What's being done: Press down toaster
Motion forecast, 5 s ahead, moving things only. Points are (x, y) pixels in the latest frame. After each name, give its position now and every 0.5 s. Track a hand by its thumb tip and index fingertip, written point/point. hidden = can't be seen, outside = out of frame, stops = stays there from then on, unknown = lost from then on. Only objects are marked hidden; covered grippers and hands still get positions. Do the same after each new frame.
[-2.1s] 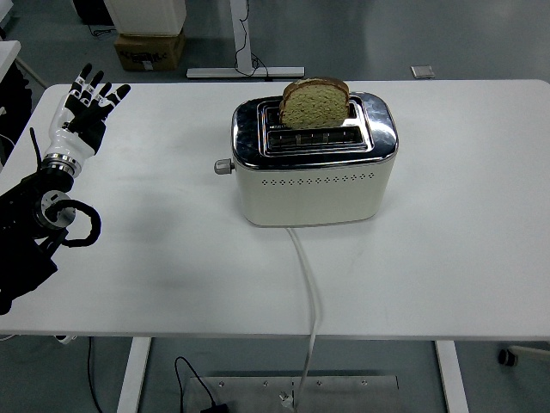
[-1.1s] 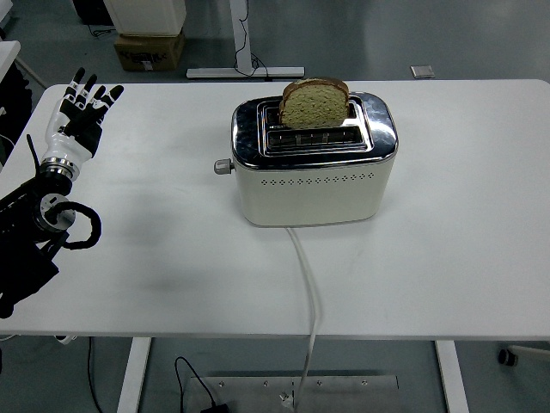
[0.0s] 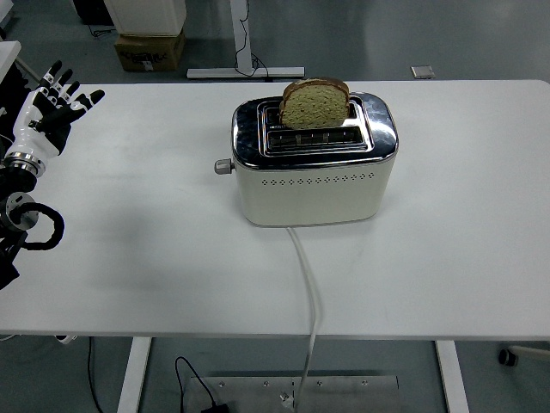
black and white robot hand: (103, 92)/(60, 62) (101, 99)/(63, 59) (57, 97)/(18, 44) (90, 121)/(66, 55) (101, 175)/(99, 101) (113, 208)/(136, 130) (127, 213)/(161, 137) (138, 217)/(178, 144) (149, 222)/(191, 151) (161, 228)/(203, 157) (171, 233)/(212, 161)

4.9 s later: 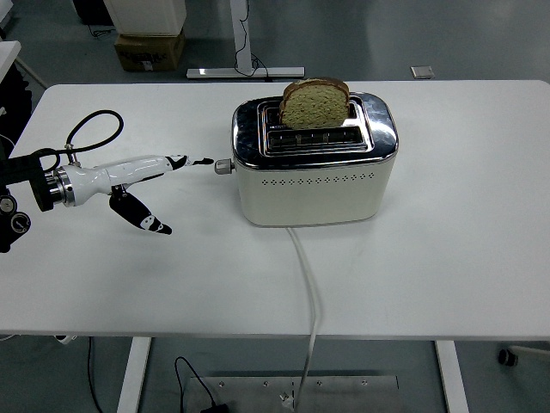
slice of bread: (314, 111) (314, 111) (314, 111) (314, 114) (314, 119) (313, 125) (313, 130) (311, 125) (309, 109) (315, 114) (315, 114)
silver toaster lever: (223, 167) (223, 167) (223, 167) (224, 170) (225, 174) (226, 178) (227, 184) (227, 181) (223, 167) stops
black and white robot hand: (171, 232)/(212, 161) (173, 235)/(212, 164) (179, 235)/(218, 164) (183, 236)/(221, 165) (186, 239)/(222, 167) (189, 245)/(225, 174) (188, 253)/(225, 183) (188, 256)/(224, 186) (181, 255)/(214, 186) (171, 219)/(189, 146) (151, 159)/(144, 84)

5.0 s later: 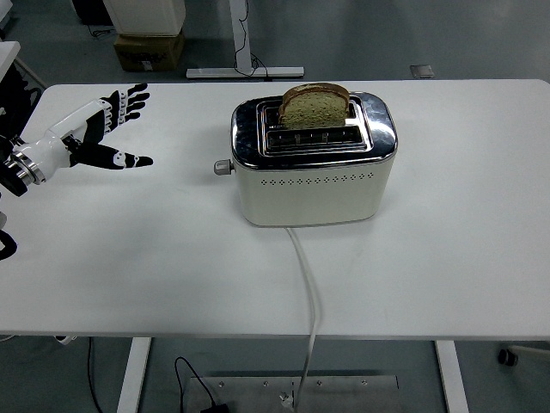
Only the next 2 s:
black and white robot hand: (152, 161)/(146, 85) (134, 118)/(106, 57) (120, 94)/(81, 53) (117, 81)/(77, 55) (127, 85)/(87, 63)

